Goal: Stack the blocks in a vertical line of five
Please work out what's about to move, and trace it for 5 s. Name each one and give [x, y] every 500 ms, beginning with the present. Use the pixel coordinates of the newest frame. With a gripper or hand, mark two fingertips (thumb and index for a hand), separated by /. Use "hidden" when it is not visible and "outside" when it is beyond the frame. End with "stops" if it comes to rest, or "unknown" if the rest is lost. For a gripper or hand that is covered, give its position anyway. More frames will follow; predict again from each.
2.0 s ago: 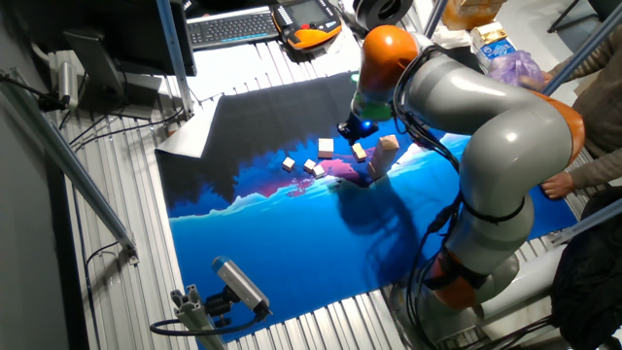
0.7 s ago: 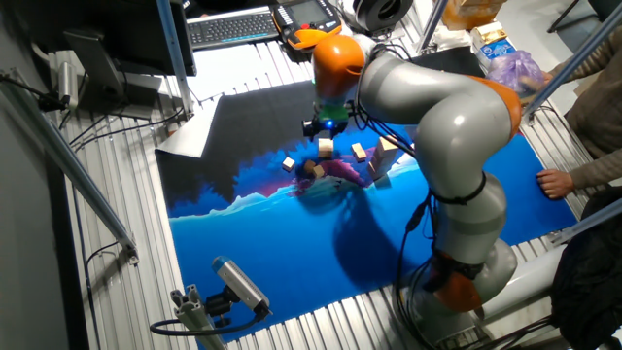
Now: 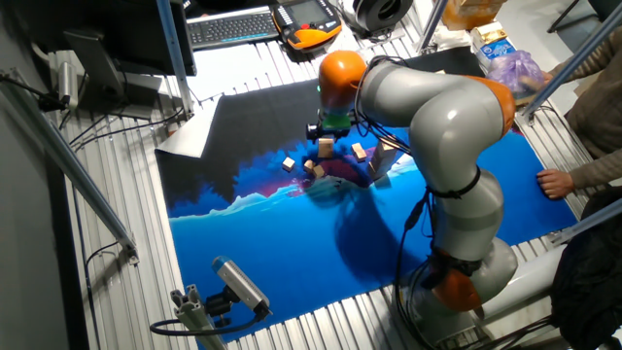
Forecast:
large wooden cube: [326, 148] [326, 148] [326, 149] [328, 148] [332, 146] [344, 147] [347, 140] [348, 134] [361, 124] [375, 112] [375, 113]
stack of wooden blocks: [383, 157] [383, 157] [383, 157] [383, 157] [383, 157] [383, 157] [384, 153] [383, 135] [379, 123] [373, 115] [373, 114]
human hand on the right: [545, 171]/[536, 176] [545, 171]/[536, 176] [545, 171]/[536, 176] [514, 169]/[504, 175] [463, 166]/[449, 174] [406, 162]/[388, 174] [391, 161]/[374, 170] [389, 144]/[371, 150] [385, 133]/[366, 137] [380, 123]/[362, 126] outside
gripper: [314, 141]/[334, 140] [316, 143]/[335, 143] [316, 145]/[335, 144] [318, 146]/[332, 145] [322, 142]/[335, 141] [338, 145]/[352, 143] [338, 136]/[353, 135] [340, 131]/[355, 131] [357, 121]/[371, 121] [369, 106]/[383, 107] [367, 110]/[382, 110]

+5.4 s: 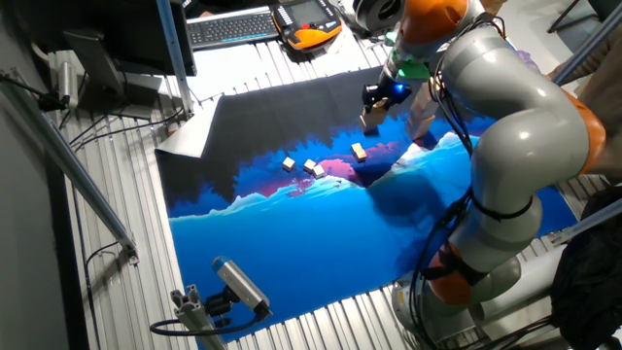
large wooden cube: [375, 114] [378, 102] [378, 94] [372, 90] [375, 85] [379, 83] [381, 86] stops
gripper: [368, 110]/[382, 110] [369, 100]/[384, 99] [370, 89]/[383, 88] [363, 86]/[377, 86] [365, 81]/[379, 80] [372, 79]/[385, 78] [373, 83]/[387, 81] stops

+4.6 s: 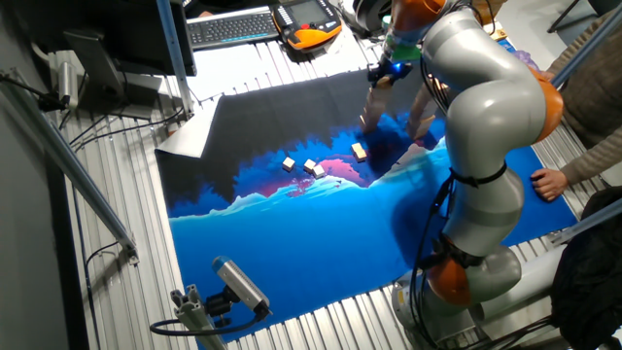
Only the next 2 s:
second person's hand: outside outside outside [199, 16]/[207, 17] [216, 12]/[225, 16]
gripper: [373, 85]/[387, 84] [371, 84]/[391, 83] [369, 78]/[389, 78] [367, 82]/[381, 81] [366, 92]/[368, 91]

